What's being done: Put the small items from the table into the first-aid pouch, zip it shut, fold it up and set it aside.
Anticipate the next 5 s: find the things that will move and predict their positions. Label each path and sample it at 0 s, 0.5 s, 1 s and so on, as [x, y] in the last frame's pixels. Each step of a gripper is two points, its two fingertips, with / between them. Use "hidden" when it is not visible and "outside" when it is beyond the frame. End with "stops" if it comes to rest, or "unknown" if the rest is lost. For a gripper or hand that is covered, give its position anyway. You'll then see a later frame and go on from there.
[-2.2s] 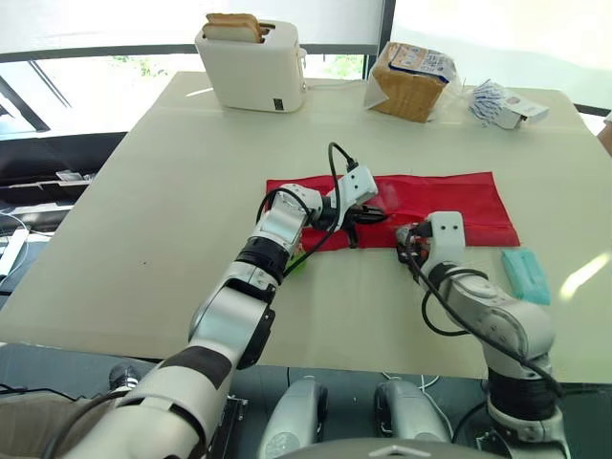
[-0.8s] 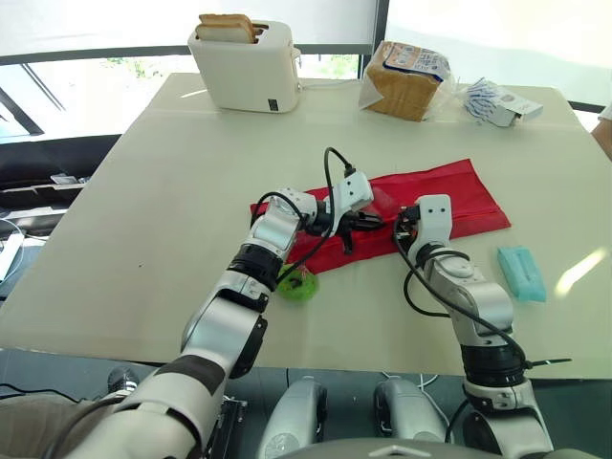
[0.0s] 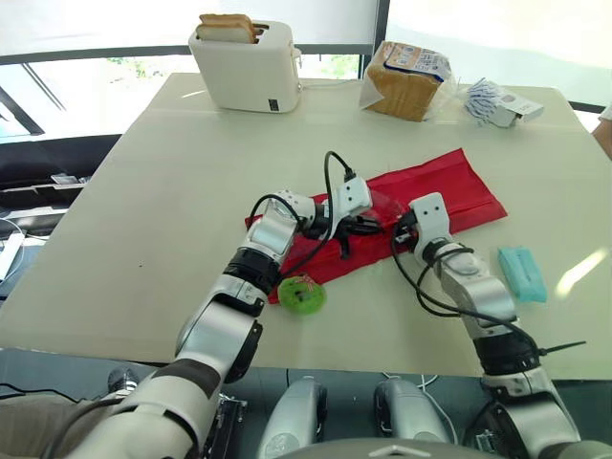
red first-aid pouch: [373, 222] [376, 225] [370, 221] [368, 222] [365, 223] [366, 223] [355, 229] [349, 226] [335, 217] [328, 215] [327, 215]
small clear plastic packet: [404, 220] [408, 229] [404, 219] [404, 219] [409, 223] [408, 221] [394, 219] [382, 224] [358, 228] [353, 227] [352, 227]
left gripper: [381, 225]/[382, 229] [382, 227]/[384, 231] [382, 222]/[383, 227] [382, 224]/[384, 229] [379, 224]/[382, 229] [380, 224]/[382, 229] [378, 225]/[381, 229] [356, 225]/[358, 230] [330, 208]/[333, 224] [327, 192]/[332, 222] [325, 195]/[333, 224]
right gripper: [396, 224]/[403, 219] [403, 233]/[409, 229] [398, 221]/[404, 217] [392, 221]/[399, 216] [424, 245]/[449, 237] [405, 230]/[412, 227] [395, 220]/[402, 216] [420, 247]/[444, 230] [437, 277]/[474, 245] [402, 271]/[435, 240] [337, 247]/[364, 225]

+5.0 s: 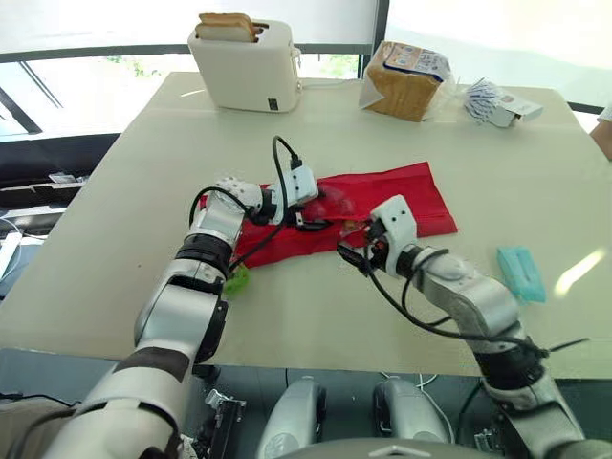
red first-aid pouch: [327, 215] [327, 214] [329, 213] [332, 215] [320, 229] [331, 232] [337, 228] [332, 220] [323, 213] [323, 218] [324, 219]
small clear plastic packet: [352, 227] [352, 224] [355, 220] [363, 220] [356, 225] [364, 226] [369, 224] [359, 222] [342, 221] [346, 223] [348, 224]
left gripper: [325, 195]/[333, 224] [329, 206]/[333, 218] [332, 209]/[336, 215] [339, 210]/[342, 216] [344, 224]/[346, 229] [347, 228]/[351, 234] [348, 229]/[351, 234] [337, 219]/[340, 225] [338, 196]/[347, 212] [378, 188]/[394, 217] [402, 194]/[413, 224]
right gripper: [337, 247]/[364, 225] [335, 236]/[355, 221] [351, 219]/[358, 214] [358, 219]/[366, 215] [352, 226]/[360, 221] [356, 234]/[363, 228] [380, 250]/[399, 231] [437, 272]/[471, 239] [495, 282]/[536, 246] [513, 288]/[559, 250] [529, 293]/[578, 251]

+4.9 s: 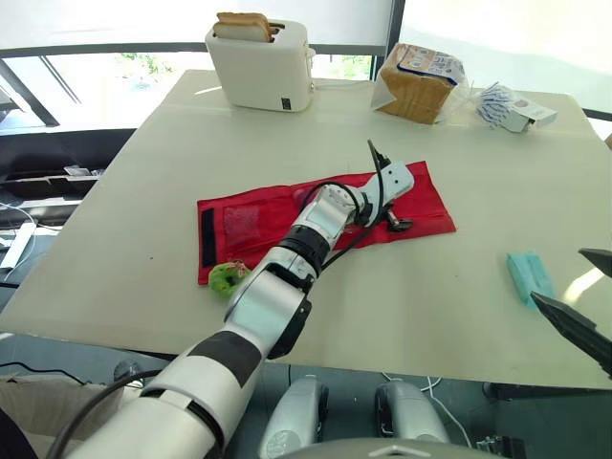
red first-aid pouch: [324, 219] [324, 219] [323, 219] [325, 223] [329, 234] [331, 231] [332, 229] [337, 229] [337, 230] [336, 235] [334, 237]
small clear plastic packet: [348, 224] [350, 224] [348, 224] hidden hidden hidden hidden hidden hidden [357, 255] [357, 253]
teal packet: [529, 279] [529, 279] [529, 279] [529, 279] [529, 279] [531, 281] [532, 282] [467, 263] [439, 243] [427, 238] [427, 236]
left gripper: [402, 194]/[413, 224] [404, 194]/[415, 223] [402, 199]/[407, 220] [402, 220]/[404, 230] [401, 250]/[404, 257] [407, 243]/[411, 249] [413, 235]/[417, 241] [421, 232]/[425, 239] [421, 230]/[423, 237] stops
right gripper: [530, 293]/[579, 251] [528, 296]/[578, 253] [523, 300]/[571, 258] [524, 306]/[574, 267] [528, 315]/[577, 284] [526, 302]/[562, 281] [523, 290]/[547, 277] [452, 265]/[472, 259] [427, 246]/[442, 241] [418, 247]/[441, 238] [430, 265]/[445, 259]

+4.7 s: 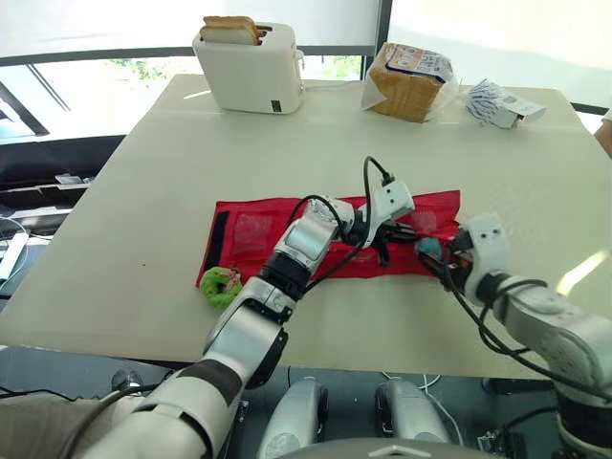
red first-aid pouch: [335, 238] [334, 237] [332, 237] [330, 239] [334, 237] [351, 240] [435, 249] [486, 259] [487, 263] [494, 266] [494, 265]
small clear plastic packet: [357, 255] [356, 252] [356, 252] hidden [356, 255] [370, 258] [451, 271] [506, 282] [509, 285] [512, 287] [514, 288]
teal packet: [427, 239] [426, 232] [421, 220] [419, 221] [425, 223] [435, 224] [507, 237] [561, 250] [567, 258] [574, 262] [573, 258]
left gripper: [415, 230]/[419, 237] [417, 229]/[422, 236] [414, 234]/[417, 245] [393, 232]/[398, 261] [316, 225]/[327, 263] [304, 228]/[313, 273] [322, 219]/[334, 261] [316, 235]/[325, 265] [355, 249]/[357, 253] [379, 243]/[380, 248] [369, 252]/[370, 257]
right gripper: [419, 253]/[448, 241] [433, 264]/[442, 260] [433, 250]/[447, 244] [449, 270]/[487, 261] [452, 254]/[475, 252] [467, 258]/[473, 255] [563, 277]/[567, 273] [591, 291]/[601, 277] [525, 281]/[562, 235] [500, 289]/[537, 244] [460, 295]/[490, 254]

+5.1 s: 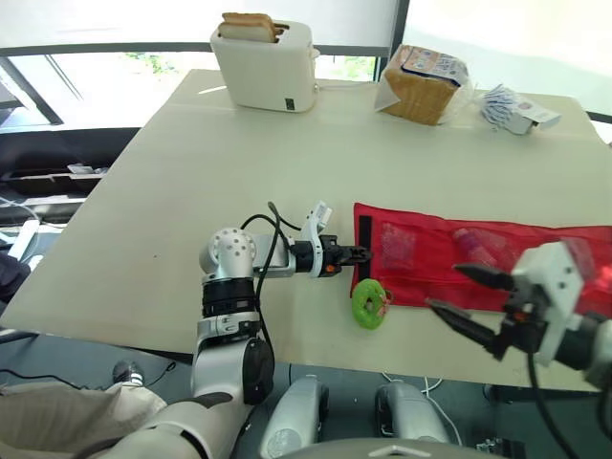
red first-aid pouch: [496, 265] [494, 263] [488, 261] [458, 252] [409, 233] [397, 230] [394, 231] [393, 231] [385, 229] [388, 227] [410, 225]
teal packet: [576, 261] [573, 258] [566, 255] [539, 247] [491, 232] [479, 229] [477, 229] [475, 229] [466, 223] [464, 216] [478, 204]
left gripper: [370, 252]/[371, 257] [369, 250]/[370, 255] [364, 247]/[365, 252] [336, 243]/[337, 248] [291, 226]/[292, 231] [271, 201]/[272, 207] [277, 186]/[280, 196] [351, 219]/[358, 249] [353, 229]/[358, 261] [353, 225]/[360, 256] [349, 221]/[358, 251]
right gripper: [426, 301]/[452, 267] [394, 296]/[409, 275] [380, 289]/[386, 279] [448, 275]/[453, 269] [548, 266]/[552, 254] [569, 265]/[573, 258] [552, 269]/[557, 267] [481, 282]/[489, 281] [492, 251]/[500, 246] [489, 246]/[496, 241] [506, 232]/[513, 227]

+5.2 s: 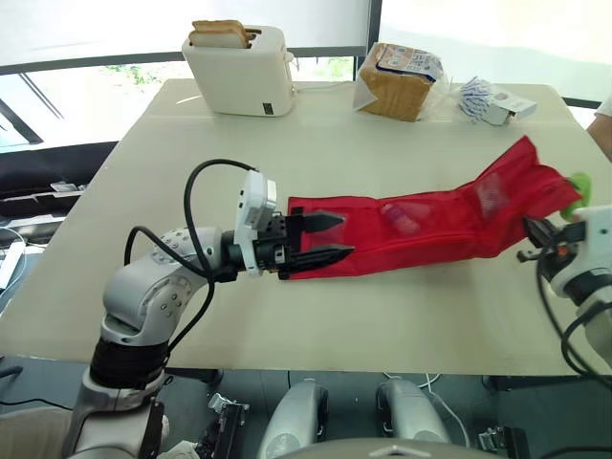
red first-aid pouch: [427, 224] [396, 224] [364, 225] [353, 226] [359, 226] [363, 225] [365, 224] [361, 224] [356, 224] [383, 222] [403, 223]
left gripper: [345, 220]/[355, 249] [323, 233]/[334, 257] [301, 246]/[313, 265] [284, 249]/[296, 264] [272, 251]/[280, 258] [279, 245]/[284, 249] [298, 234]/[303, 239] [304, 226]/[308, 231] [304, 226]/[308, 230] [364, 235]/[366, 240] [404, 242]/[405, 247]
right gripper: [523, 222]/[530, 217] [466, 249]/[478, 231] [409, 277]/[426, 246] [391, 285]/[411, 248] [400, 277]/[418, 226] [406, 269]/[425, 213] [411, 260]/[433, 205] [413, 244]/[430, 206] [411, 225]/[414, 219] [405, 241]/[409, 235] [419, 241]/[423, 235]

